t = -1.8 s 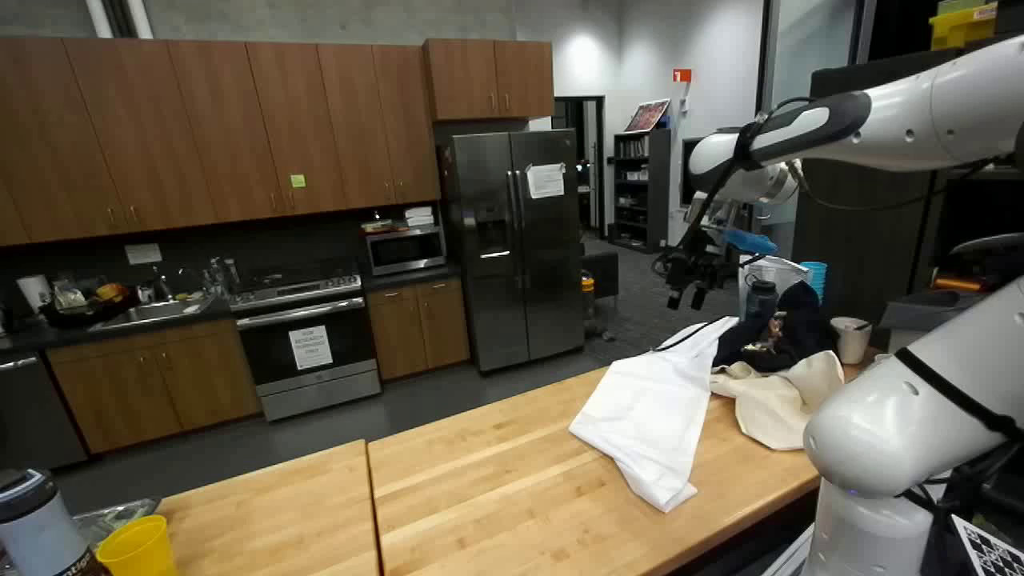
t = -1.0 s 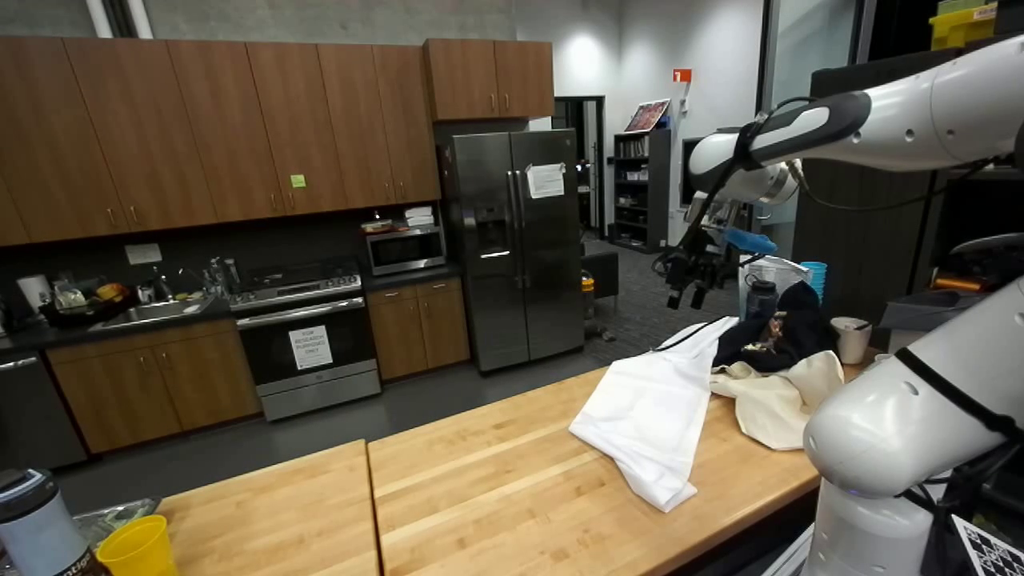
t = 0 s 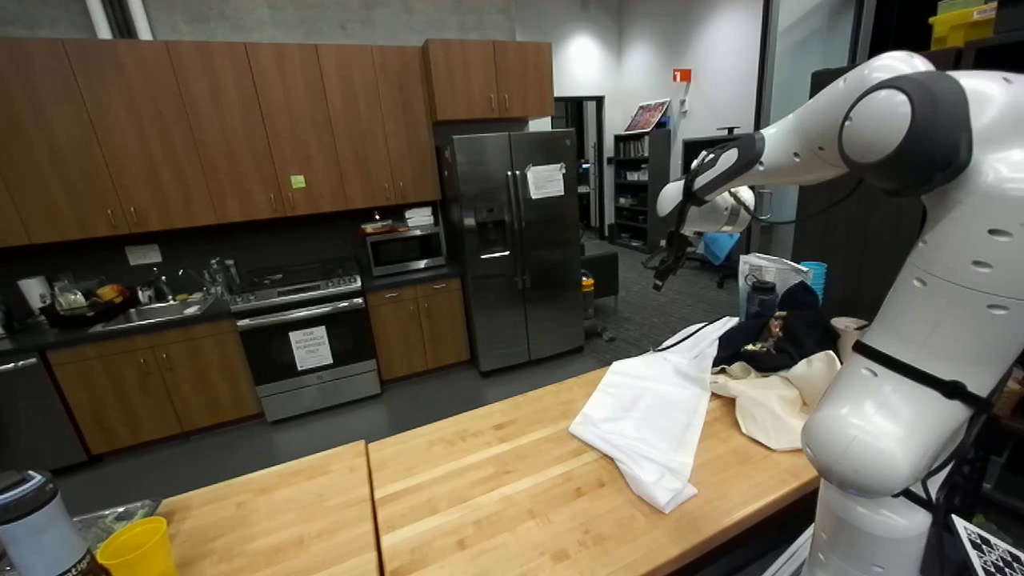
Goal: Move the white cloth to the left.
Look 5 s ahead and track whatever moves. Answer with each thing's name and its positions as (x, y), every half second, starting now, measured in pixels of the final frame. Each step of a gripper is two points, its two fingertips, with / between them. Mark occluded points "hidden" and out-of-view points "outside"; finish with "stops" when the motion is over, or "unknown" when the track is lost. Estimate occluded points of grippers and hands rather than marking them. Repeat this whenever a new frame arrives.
gripper: (669, 277)/(655, 292) (661, 285)/(657, 303) (642, 283)/(645, 302) (641, 297)/(634, 309) (641, 296)/(632, 307) (646, 305)/(637, 319) (665, 310)/(655, 325) (662, 318)/(650, 329) (671, 336)/(658, 348) (687, 339)/(677, 347) (675, 336)/(673, 337)

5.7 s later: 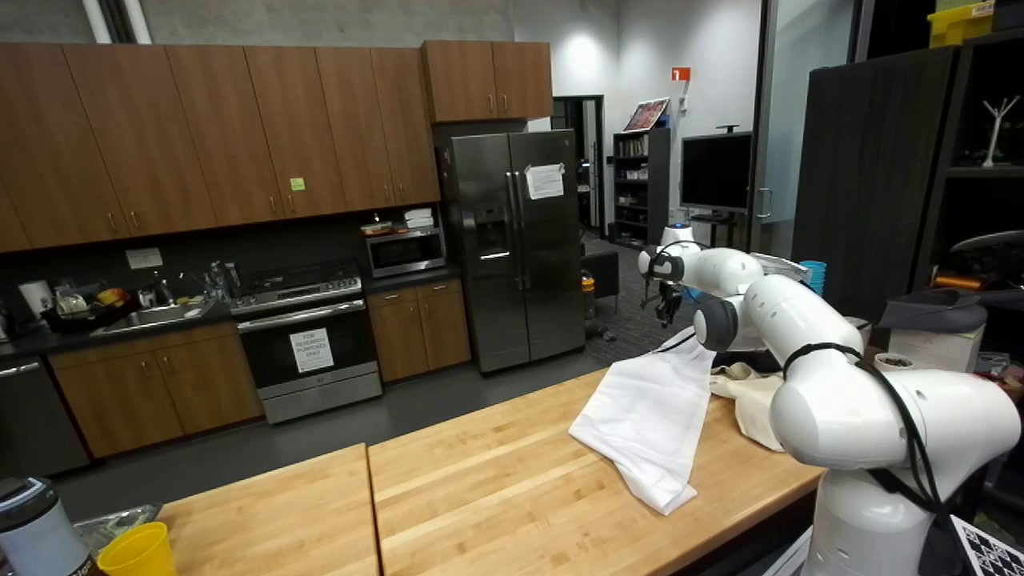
white cloth: (651, 410) (651, 410) (651, 410) (651, 410) (651, 410) (651, 407) (652, 395) (651, 377) (643, 365) (632, 358) (624, 355)
gripper: (669, 325)/(664, 329) (663, 313)/(660, 326) (672, 330)/(675, 344) (684, 340)/(688, 354) (688, 347)/(690, 354) (680, 341)/(680, 341) (663, 310)/(663, 310) (649, 261)/(648, 262) (640, 236)/(639, 236) (625, 226)/(625, 226) (609, 222)/(609, 223)

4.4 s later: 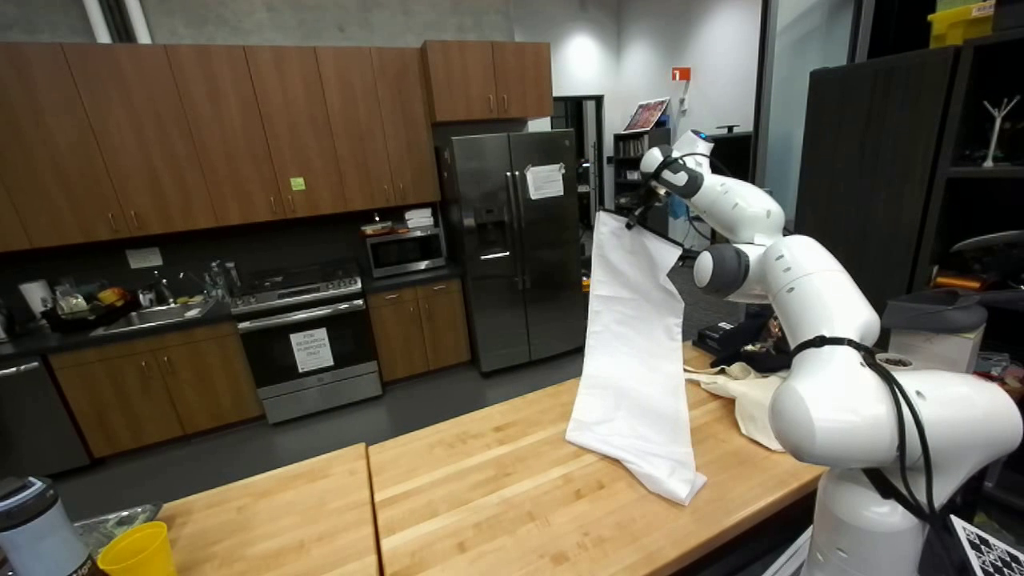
white cloth: (634, 358) (625, 355) (620, 355) (614, 352) (614, 349) (614, 349) (616, 349) (625, 351) (636, 362) (633, 366) (629, 368)
gripper: (628, 228)/(628, 228) (612, 222)/(611, 222) (599, 224)/(599, 225) (590, 219)/(590, 219) (604, 216)/(603, 217) (602, 217)/(602, 218) (603, 218)/(603, 219) (644, 228)/(644, 228) (674, 259)/(674, 259) (660, 254)/(661, 255) (648, 248)/(648, 248)

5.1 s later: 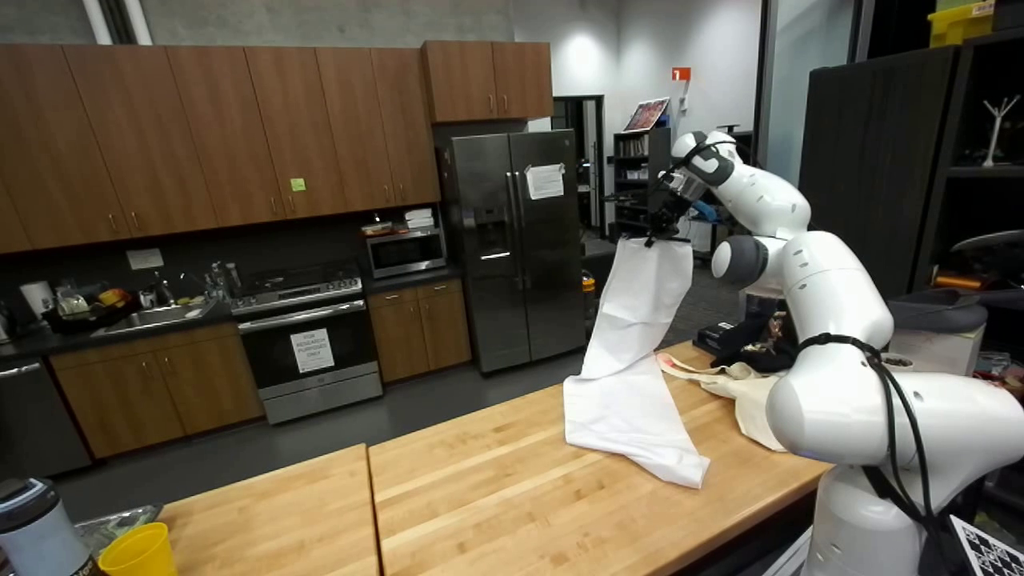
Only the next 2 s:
white cloth: (627, 368) (624, 376) (627, 386) (631, 398) (632, 414)

